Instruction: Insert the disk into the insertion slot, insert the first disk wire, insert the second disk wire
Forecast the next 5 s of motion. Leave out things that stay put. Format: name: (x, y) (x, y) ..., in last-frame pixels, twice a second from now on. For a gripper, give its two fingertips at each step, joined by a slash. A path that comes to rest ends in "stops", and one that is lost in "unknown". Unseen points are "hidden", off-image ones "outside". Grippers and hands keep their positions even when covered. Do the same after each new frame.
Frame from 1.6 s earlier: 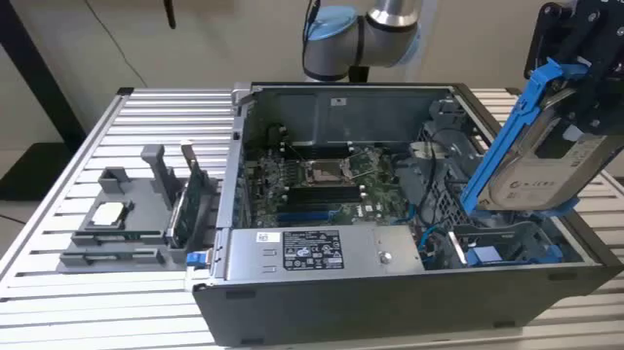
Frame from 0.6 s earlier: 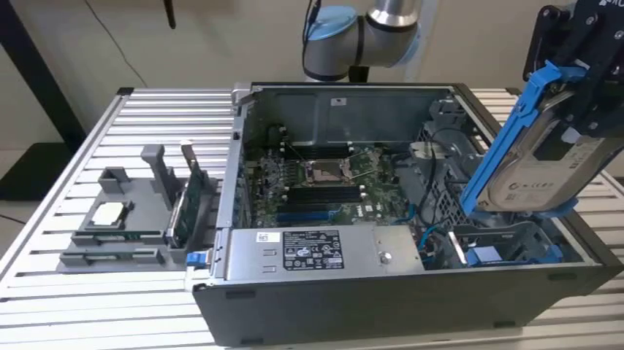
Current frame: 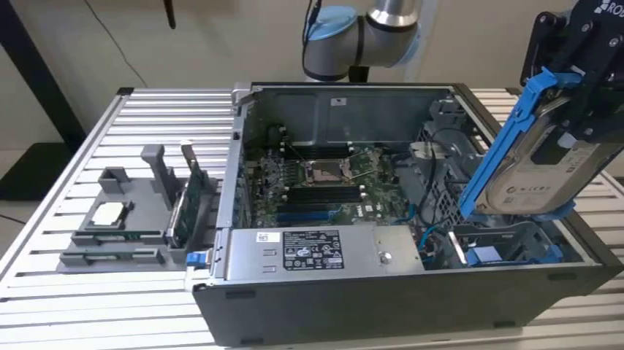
hard disk in blue caddy: (550, 153) (549, 153) (548, 155) (547, 157) (545, 159) (544, 160) (543, 162) (541, 164) (539, 166) stops
gripper: (526, 144)/(541, 160) (526, 144)/(540, 161) (525, 146)/(539, 162) (523, 148)/(538, 165) (522, 150)/(536, 167) (521, 152)/(535, 168) (520, 153)/(534, 169) (519, 155)/(533, 171) (518, 157)/(531, 173) stops

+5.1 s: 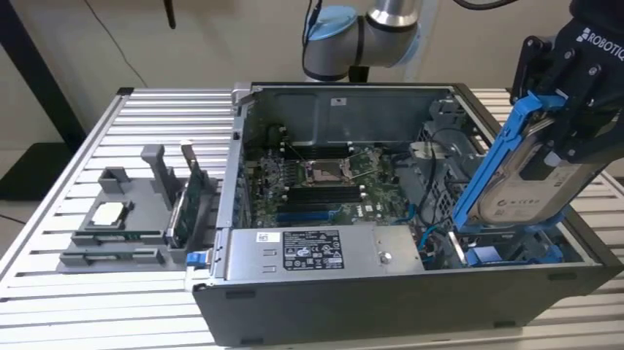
hard disk in blue caddy: (537, 168) (537, 169) (534, 171) (530, 175) (532, 177) (533, 179) (533, 180) (532, 180) (532, 180) (529, 182) (527, 183)
gripper: (516, 160)/(529, 176) (515, 160)/(529, 177) (514, 162)/(528, 178) (512, 166)/(525, 182) (513, 168)/(526, 185) (515, 170)/(528, 186) (515, 171)/(528, 187) (515, 170)/(528, 187) (515, 170)/(528, 187) (513, 169)/(525, 185) (510, 172)/(522, 188)

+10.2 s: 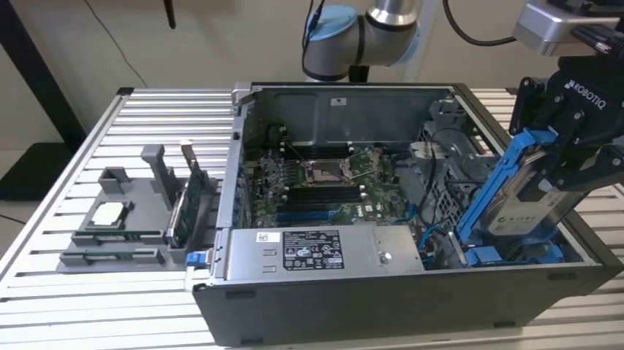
hard disk in blue caddy: (529, 193) (529, 194) (529, 194) (526, 196) (522, 200) (518, 205) (515, 208) (512, 211) (510, 213) (507, 216) (504, 219)
gripper: (514, 182)/(526, 197) (514, 182)/(526, 198) (514, 183)/(526, 199) (511, 184)/(523, 200) (509, 187)/(521, 203) (505, 193)/(517, 208) (502, 198)/(513, 213) (501, 199)/(512, 215) (500, 200)/(511, 216) (498, 204)/(508, 220) (495, 209)/(505, 224)

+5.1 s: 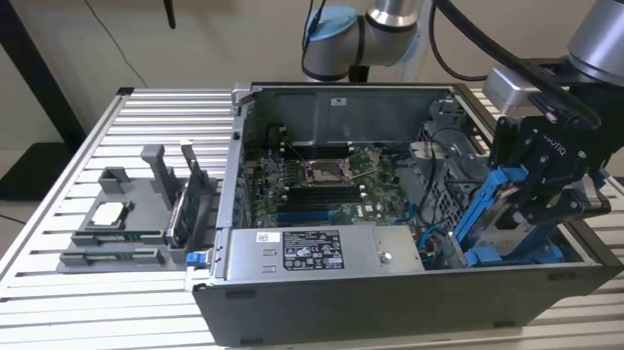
hard disk in blue caddy: (503, 220) (492, 242) (485, 256) stops
gripper: (494, 209)/(504, 225) (493, 208)/(505, 226) (493, 202)/(510, 227) (499, 193)/(517, 218) (500, 187)/(518, 212) (494, 182)/(512, 207) (490, 178)/(507, 202) (489, 177)/(506, 200) (487, 177)/(504, 200) (484, 175)/(500, 197) (487, 179)/(497, 193)

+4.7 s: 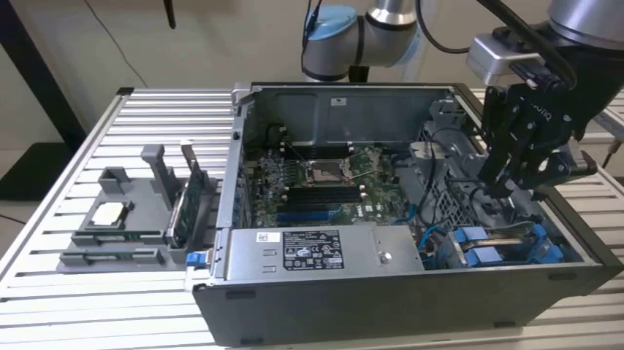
gripper: (486, 177)/(499, 195) (487, 179)/(497, 193) (487, 178)/(496, 191) (489, 181)/(494, 188) (489, 182)/(494, 188) (489, 182)/(493, 188) (490, 182)/(494, 188) (492, 182)/(497, 188) (498, 183)/(502, 189) (502, 184)/(507, 190) (506, 185)/(511, 191)

